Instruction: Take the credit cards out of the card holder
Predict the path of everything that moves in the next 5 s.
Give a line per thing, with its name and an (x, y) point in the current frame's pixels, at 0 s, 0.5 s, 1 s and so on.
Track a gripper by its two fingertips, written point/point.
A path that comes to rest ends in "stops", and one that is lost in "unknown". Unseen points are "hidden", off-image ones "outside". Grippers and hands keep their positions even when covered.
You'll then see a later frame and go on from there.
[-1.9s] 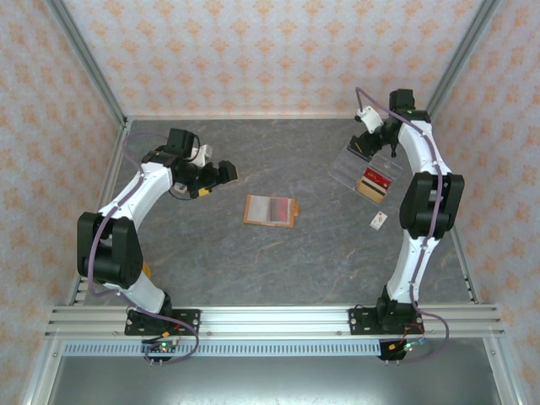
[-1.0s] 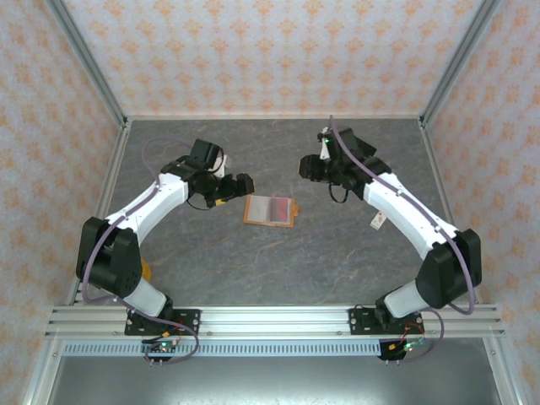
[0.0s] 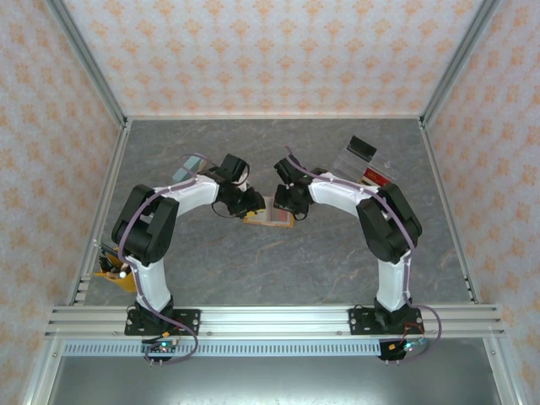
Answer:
orange leather card holder: (269, 212) (269, 212) (269, 212) (266, 211) (261, 212) stops
red credit card: (280, 210) (280, 210) (279, 210) (274, 209) (267, 208) (262, 208) (250, 211) stops
robot's left gripper: (256, 213)/(264, 210) (256, 215)/(262, 213) (256, 216)/(261, 213) (256, 216)/(260, 214) (255, 216)/(259, 214) (242, 208)/(247, 206) (225, 207)/(230, 204) (232, 208)/(235, 206) (238, 209)/(240, 208) stops
robot's right gripper: (279, 206)/(287, 208) (283, 205)/(291, 207) (280, 207)/(288, 209) (274, 204)/(281, 207) (266, 199)/(272, 203) (260, 197)/(266, 201) (244, 202)/(250, 206) (256, 195)/(262, 198) (259, 202)/(263, 204) (259, 205)/(262, 206) (256, 208)/(259, 209)

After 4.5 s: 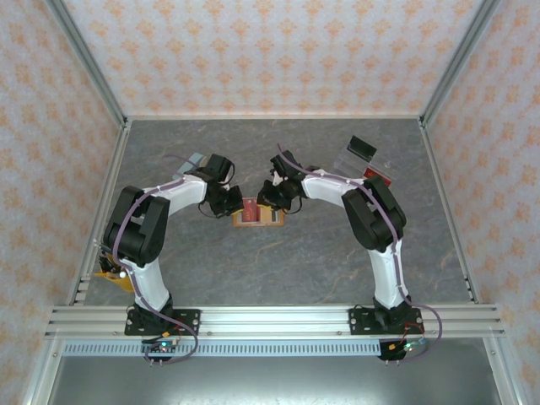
red credit card: (250, 210) (250, 210) (250, 211) (250, 211) (250, 211) (250, 210) (251, 210) (276, 193) (302, 175) (328, 161) (359, 165)
robot's left gripper: (240, 210)/(241, 210) (239, 210)/(240, 209) (239, 210)/(240, 209) (236, 210)/(240, 208) (240, 208)/(242, 207) (243, 209)/(244, 208) (243, 209)/(244, 208) (243, 208)/(244, 208) (232, 196)/(245, 190) (190, 185)/(217, 179) (178, 186)/(209, 180)
robot's right gripper: (259, 205)/(262, 206) (256, 208)/(259, 209) (256, 209)/(257, 210) (260, 210)/(260, 210) (262, 210)/(262, 210) (259, 209)/(262, 210) (255, 206)/(258, 207) (262, 204)/(262, 204) (282, 189)/(282, 189) (330, 157)/(330, 157) (366, 157)/(366, 157)

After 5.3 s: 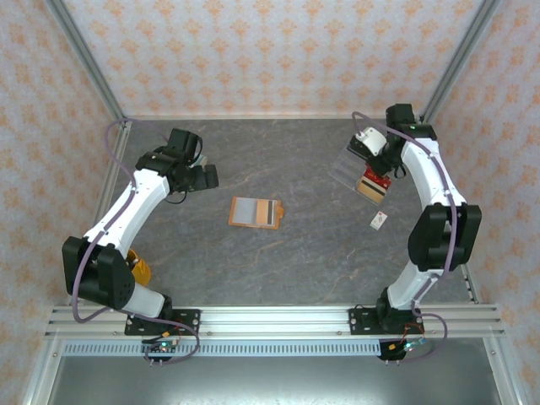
robot's left gripper: (178, 186)/(209, 180) (179, 186)/(211, 181) (179, 186)/(211, 181) (180, 186)/(211, 181) (183, 186)/(214, 181) (202, 195)/(228, 187) (238, 208)/(252, 202) (249, 210)/(255, 206) (254, 208)/(259, 206) stops
robot's right gripper: (376, 166)/(376, 166) (378, 170)/(378, 170) (380, 169)/(380, 169) (375, 173)/(378, 170) (374, 157)/(379, 153) (337, 172)/(344, 172) (282, 203)/(289, 204) (268, 214)/(271, 215) stops

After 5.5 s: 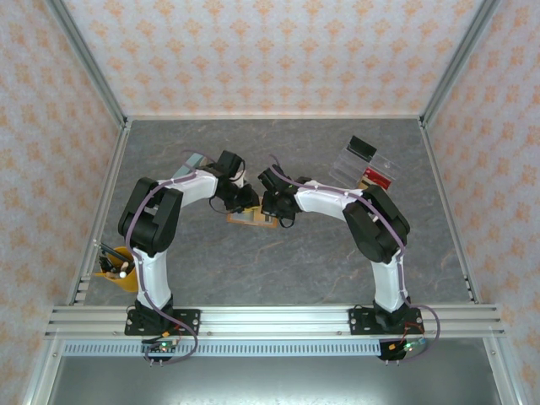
gold credit card with black stripe: (263, 210) (263, 209) (262, 209) (259, 209) (244, 207) (235, 201) (246, 187) (247, 180) (281, 171) (322, 163) (359, 166)
robot's left gripper: (254, 209)/(258, 207) (254, 208)/(257, 206) (253, 209)/(255, 208) (250, 208)/(251, 208) (241, 209)/(242, 208) (228, 200)/(229, 199) (239, 186)/(239, 186) (241, 179)/(241, 179) (236, 184)/(238, 182) (202, 196)/(224, 184) (188, 193)/(216, 182)
robot's right gripper: (270, 211)/(272, 212) (269, 211)/(271, 211) (269, 210)/(270, 211) (268, 210)/(269, 210) (267, 210)/(269, 210) (258, 200)/(267, 204) (248, 182)/(261, 190) (247, 177)/(253, 183) (251, 178)/(251, 178) (309, 162)/(309, 162) (376, 159)/(376, 159)

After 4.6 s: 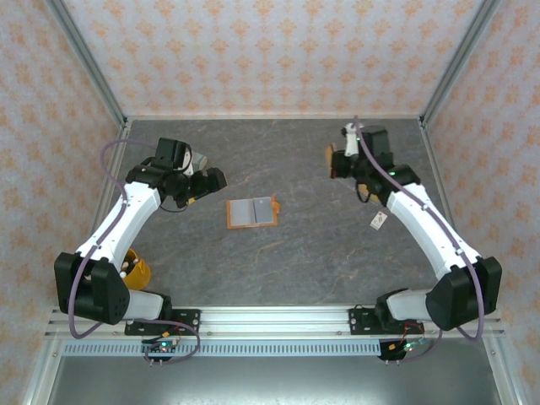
gold credit card with black stripe: (331, 161) (367, 167) (372, 179) (372, 184) (370, 189) stops
robot's left gripper: (198, 197)/(223, 185) (184, 193)/(213, 182) (178, 194)/(208, 185) (177, 196)/(207, 187) (178, 197)/(208, 189) (179, 197)/(209, 189) (182, 198)/(211, 189) (194, 204)/(221, 194) (222, 208)/(248, 199) (227, 209)/(244, 203) (231, 212)/(242, 208)
robot's right gripper: (333, 158)/(333, 158) (378, 160)/(378, 160) (373, 176)/(373, 176) (373, 179)/(373, 179) (370, 184)/(370, 184) (368, 185)/(371, 183) (372, 160)/(379, 157) (340, 170)/(350, 173) (296, 201)/(307, 206) (269, 210)/(278, 214) (263, 209)/(271, 212)

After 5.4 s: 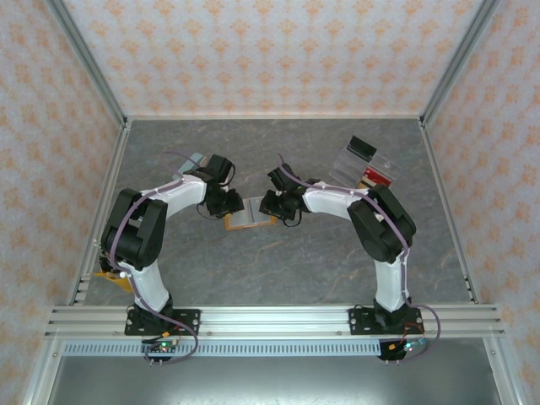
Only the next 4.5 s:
robot's left gripper: (232, 213)/(240, 210) (232, 214)/(239, 211) (232, 214)/(239, 211) (230, 213)/(237, 211) (223, 201)/(229, 199) (241, 209)/(246, 207) (242, 212)/(246, 210) stops

